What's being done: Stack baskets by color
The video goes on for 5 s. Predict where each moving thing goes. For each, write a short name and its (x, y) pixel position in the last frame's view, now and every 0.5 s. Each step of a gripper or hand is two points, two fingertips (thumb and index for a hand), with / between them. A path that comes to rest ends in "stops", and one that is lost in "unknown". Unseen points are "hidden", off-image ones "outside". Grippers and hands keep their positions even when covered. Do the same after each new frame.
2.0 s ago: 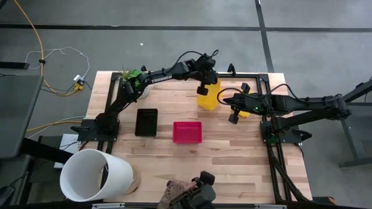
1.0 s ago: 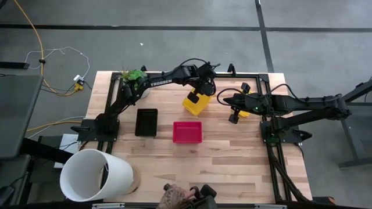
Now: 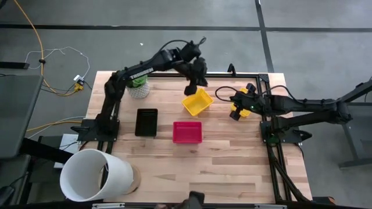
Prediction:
yellow basket: (244, 103) (244, 103) (244, 103) (244, 103) (244, 103) (243, 103) (241, 105) (233, 91) (214, 97) (199, 102) (201, 106)
robot's left gripper: (207, 85)/(207, 87) (207, 93)/(207, 93) (182, 96)/(182, 96) (175, 98)/(175, 98) stops
robot's right gripper: (230, 98)/(230, 98) (234, 94)/(234, 94) (232, 93)/(233, 92) (241, 88)/(246, 86) (252, 103)/(258, 103) (251, 105)/(256, 105) (250, 101)/(250, 101) (239, 82)/(239, 82) (205, 86)/(205, 86) (192, 94)/(192, 94) (193, 100)/(193, 100)

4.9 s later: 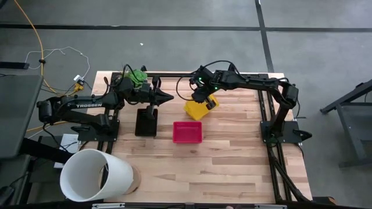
yellow basket: (201, 106) (202, 108) (203, 109) (204, 109) (204, 109) (205, 107) (208, 105) stops
yellow basket: (201, 106) (202, 107) (203, 108) (204, 109) (204, 108) (205, 107) (208, 104) stops
robot's left gripper: (174, 97)/(174, 97) (174, 97)/(174, 97) (174, 96)/(174, 96) (173, 96)/(173, 96) (174, 96)/(174, 96) (174, 96)/(174, 96) (174, 97)/(174, 97) (169, 101)/(169, 101) (159, 108)/(159, 108) (152, 115)/(152, 115) (148, 120)/(148, 120)
robot's right gripper: (193, 99)/(193, 99) (195, 101)/(195, 101) (196, 102)/(196, 102) (198, 103)/(196, 98) (208, 103)/(208, 103) (214, 99)/(214, 99) (215, 97)/(215, 97) (216, 99)/(216, 99) stops

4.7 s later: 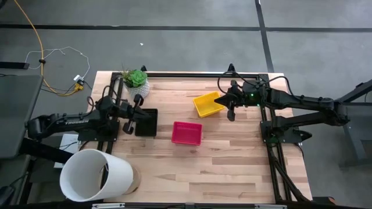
robot's right gripper: (215, 101)/(215, 101) (215, 101)/(215, 101) (215, 101)/(215, 101) (215, 101)/(215, 101) (215, 101)/(215, 101) (214, 101)/(214, 101) (214, 104)/(214, 104) (223, 107)/(223, 107) (228, 112)/(228, 112) (231, 117)/(231, 117) (231, 117)/(231, 117)

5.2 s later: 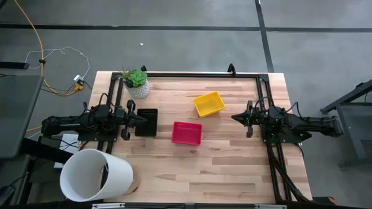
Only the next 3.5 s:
hand on the left: outside outside outside outside outside (13, 197)/(4, 195) (15, 188)/(2, 189) (15, 188)/(2, 189)

